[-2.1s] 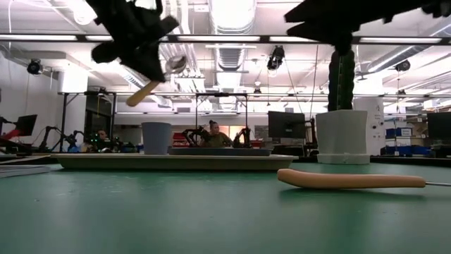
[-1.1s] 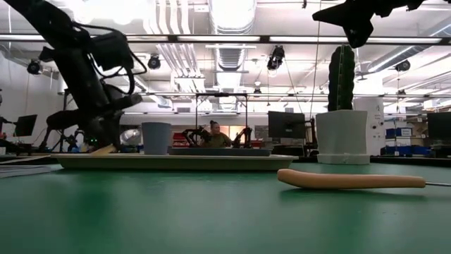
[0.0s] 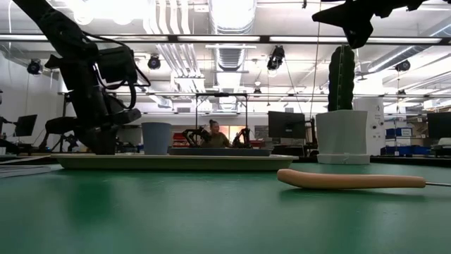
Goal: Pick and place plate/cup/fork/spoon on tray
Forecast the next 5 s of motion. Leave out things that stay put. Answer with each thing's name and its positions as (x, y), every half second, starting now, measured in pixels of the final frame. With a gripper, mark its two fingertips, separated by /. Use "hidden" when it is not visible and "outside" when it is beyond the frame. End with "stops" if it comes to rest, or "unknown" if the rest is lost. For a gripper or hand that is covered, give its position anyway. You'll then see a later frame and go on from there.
metal fork with peach handle: (364, 180) (364, 180) (364, 180) (364, 180) (364, 180) (364, 180) (364, 180) (364, 180) (364, 180) (364, 180) (359, 170)
robot's left gripper: (110, 159)/(114, 158) (110, 154)/(121, 151) (119, 147)/(123, 146) (142, 123)/(143, 123) (181, 40)/(181, 40) (252, 3)/(252, 3) (315, 31)/(315, 31) (365, 104)/(365, 104) (360, 156)/(376, 157) (354, 173)/(367, 176) (351, 171)/(356, 172)
robot's right gripper: (318, 6)/(314, 22) (319, 7)/(314, 22) (319, 7)/(314, 23) (321, 16)/(316, 31) (327, 31)/(323, 46) (347, 3)/(335, 22) outside outside stops

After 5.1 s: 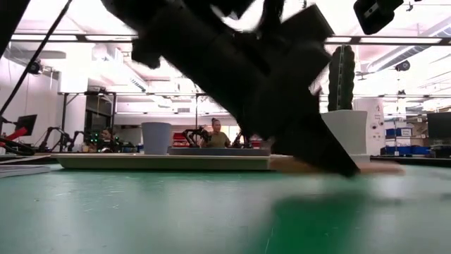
metal fork with peach handle: (358, 167) (231, 109) (151, 109) (131, 123) (129, 128) (127, 138) (124, 149) (123, 153) stops
robot's left gripper: (345, 158)/(349, 159) (239, 79)/(242, 78) (143, 117)/(146, 115) (130, 119)/(133, 117) (128, 129)/(132, 127) (124, 140)/(128, 139) (120, 158)/(125, 156) (121, 159)/(128, 156) (127, 145)/(133, 143) (129, 123)/(129, 123) (109, 149)/(109, 149)

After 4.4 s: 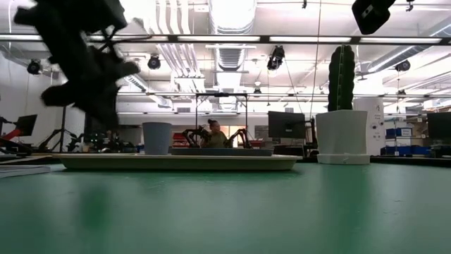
robot's left gripper: (117, 131)/(117, 131) (111, 140)/(111, 140) (110, 156)/(110, 156) (111, 160)/(111, 160) (123, 161)/(123, 161) (124, 151)/(124, 151) (169, 65)/(169, 65) (115, 38)/(115, 38) (106, 47)/(106, 47) (117, 62)/(117, 62) (118, 77)/(118, 77)
robot's right gripper: outside outside outside outside outside outside (363, 15)/(351, 22) (384, 8)/(375, 12) (399, 23)/(395, 24) (396, 48)/(396, 48) (371, 67)/(371, 67)

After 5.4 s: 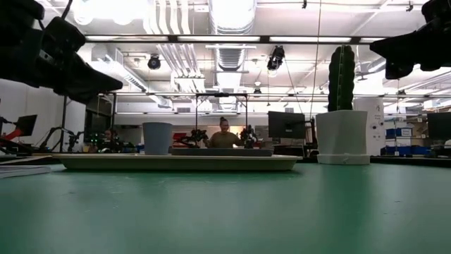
robot's left gripper: (119, 89)/(119, 89) (118, 102)/(118, 102) (116, 117)/(116, 117) (113, 130)/(113, 130) (110, 141)/(110, 141) (108, 149)/(108, 149) (107, 151)/(107, 151) (107, 151)/(107, 151) (107, 151)/(107, 151) (108, 149)/(108, 149) (109, 148)/(109, 148)

